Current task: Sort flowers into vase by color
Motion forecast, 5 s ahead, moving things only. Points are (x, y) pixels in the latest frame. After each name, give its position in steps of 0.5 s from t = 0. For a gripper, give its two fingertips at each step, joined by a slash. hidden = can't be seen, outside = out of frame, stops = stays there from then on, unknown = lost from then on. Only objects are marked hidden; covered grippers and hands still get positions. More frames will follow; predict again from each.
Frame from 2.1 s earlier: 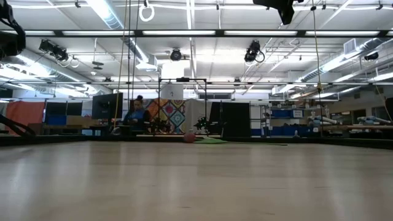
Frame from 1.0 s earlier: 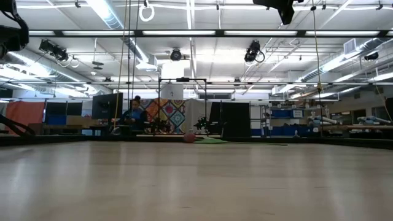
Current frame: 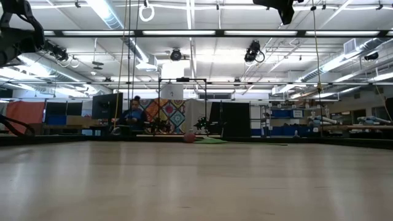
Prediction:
pink tulip with green stem: hidden hidden hidden hidden hidden hidden hidden hidden hidden (70, 31) (108, 25)
bunch of white flowers: hidden hidden hidden hidden hidden hidden (16, 43) (22, 97) (32, 129) stops
robot's right gripper: outside/(253, 5) outside/(253, 5) outside/(253, 5) outside outside outside outside outside outside outside/(123, 16) outside/(117, 10)

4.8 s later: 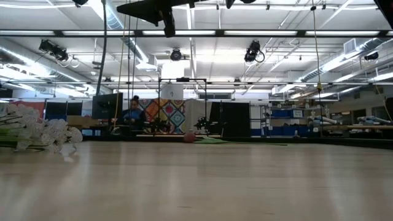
pink tulip with green stem: (104, 28) (112, 21) (120, 14) (167, 89) (196, 143) stops
bunch of white flowers: (32, 130) (32, 130) (32, 130) (32, 130) (32, 130) (33, 130) (36, 130) (39, 131) (62, 101) (90, 63) hidden
robot's left gripper: outside outside outside (46, 46)/(48, 14) outside outside outside outside outside (32, 74)/(41, 66) (73, 35)/(75, 22)
robot's right gripper: outside/(119, 9) (113, 3)/(118, 14) outside (168, 66)/(169, 68) (171, 81)/(198, 101) (172, 82)/(204, 105) (173, 83)/(204, 105) (185, 85)/(210, 100) (202, 72)/(224, 84) (203, 69)/(224, 80) (205, 64)/(226, 73)

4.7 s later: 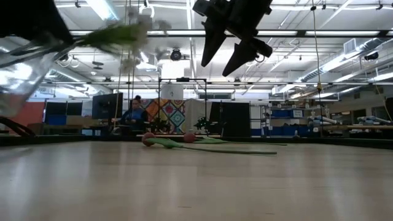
robot's left gripper: (64, 53)/(72, 43) (41, 28)/(28, 7) outside outside outside outside outside outside outside outside (114, 8)/outside
robot's right gripper: (203, 68)/(224, 78) (209, 63)/(230, 72) (226, 68)/(248, 76) (250, 65)/(273, 74) (273, 62)/(298, 70) (274, 61)/(299, 71) (256, 50)/(284, 67) (227, 54)/(254, 72) (190, 98)/(205, 106) (184, 144)/(196, 147) (186, 153)/(192, 154)

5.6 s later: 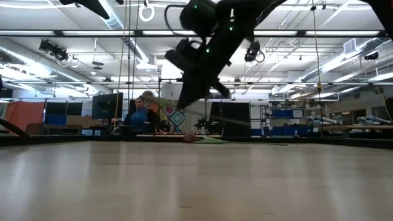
pink tulip with green stem: (187, 109) (185, 38) (182, 14) (182, 12) (184, 11) (159, 21) (151, 20) (142, 22) (118, 21) (78, 15) hidden
robot's left gripper: (109, 19)/(122, 5) (125, 19)/(134, 3) (150, 4)/outside outside outside outside outside outside outside outside outside
robot's right gripper: (178, 111)/(178, 111) (181, 35)/(181, 35) outside outside outside outside outside outside stops

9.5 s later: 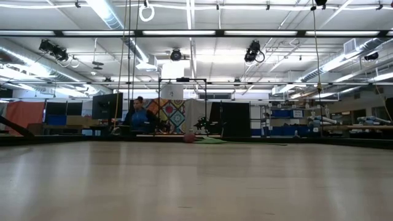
robot's left gripper: outside outside outside outside outside (163, 31)/(166, 17) (169, 28)/(173, 14) (173, 33)/(180, 21) (183, 62)/(192, 54) (179, 57)/(188, 47) (163, 56)/(172, 46)

